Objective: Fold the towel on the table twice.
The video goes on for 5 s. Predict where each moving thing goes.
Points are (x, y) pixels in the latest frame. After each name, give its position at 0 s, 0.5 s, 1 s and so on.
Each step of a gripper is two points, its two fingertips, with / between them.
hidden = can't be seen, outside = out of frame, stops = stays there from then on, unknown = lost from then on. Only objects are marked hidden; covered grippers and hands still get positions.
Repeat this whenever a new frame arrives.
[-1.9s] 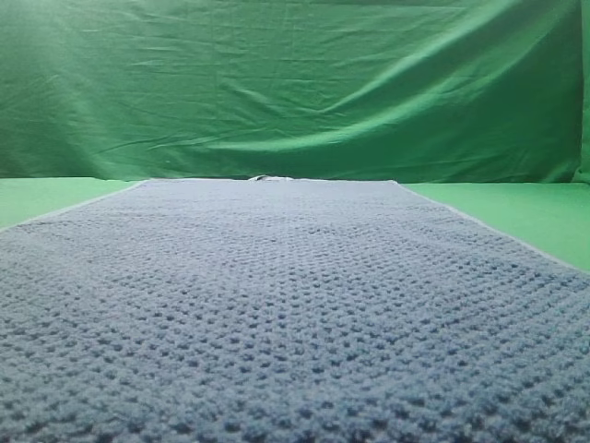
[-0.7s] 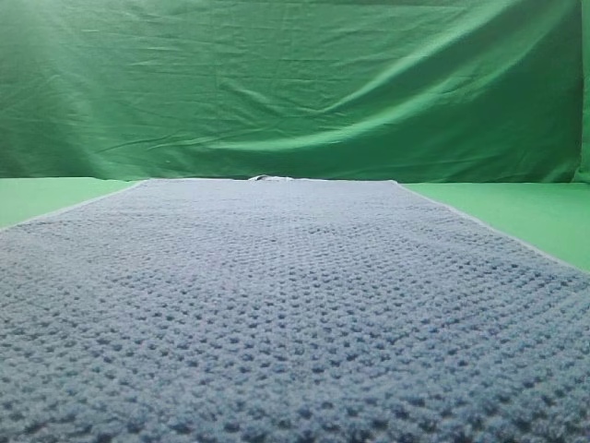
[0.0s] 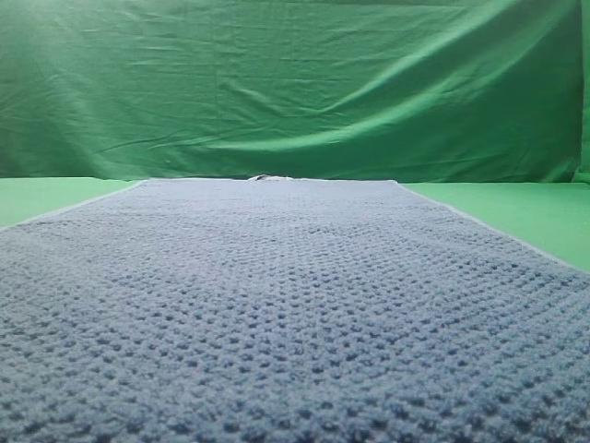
left gripper: outside outside outside outside outside outside (0, 87)/(4, 84) (19, 134)/(50, 132) (16, 179)/(92, 173) (17, 214)/(107, 206) (30, 215)/(106, 209)
right gripper: outside outside outside outside outside outside (478, 110)/(491, 113) (440, 172)/(482, 172) (408, 191)/(484, 191) (392, 181)/(475, 182) (397, 207)/(470, 207)

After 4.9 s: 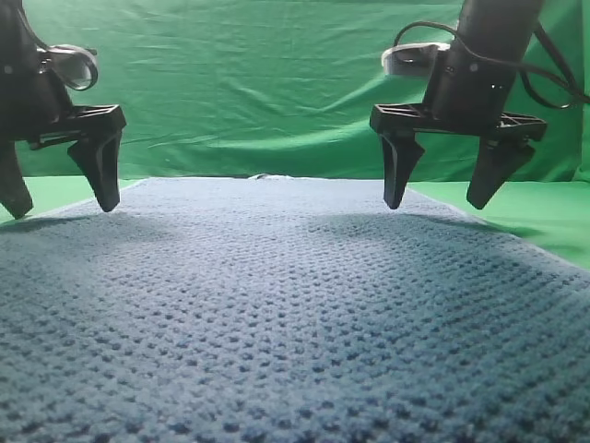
blue textured towel: (295, 310) (295, 308) (295, 306) (288, 212) (282, 126) (285, 117) (287, 107) (290, 103) (293, 108) (294, 111) (295, 127)
left gripper: (22, 214)/(110, 208) (55, 216)/(96, 212) (80, 216)/(89, 214) outside outside outside outside outside outside outside outside
right gripper: (393, 206)/(476, 206) (411, 211)/(450, 212) (425, 215)/(433, 215) outside outside outside outside outside outside outside outside

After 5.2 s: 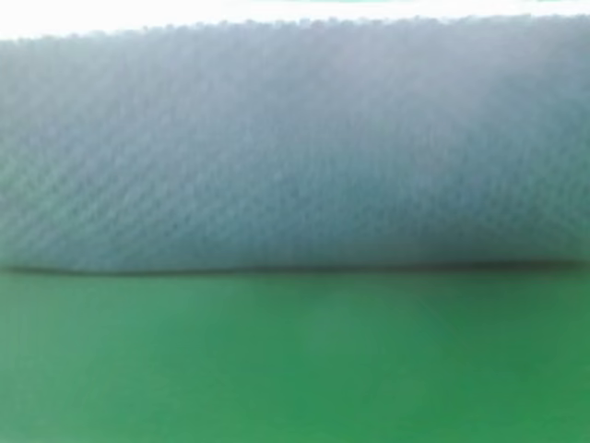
blue textured towel: (295, 140) (295, 168) (295, 186) (295, 204) (295, 210) stops
left gripper: outside (63, 90)/(73, 84) (112, 124)/(120, 119) (137, 144)/(149, 136) (88, 149)/(149, 121) outside outside outside outside outside outside
right gripper: outside (519, 68)/(530, 71) (469, 103)/(478, 106) (450, 140)/(465, 141) (439, 134)/(510, 127) outside outside outside outside outside outside

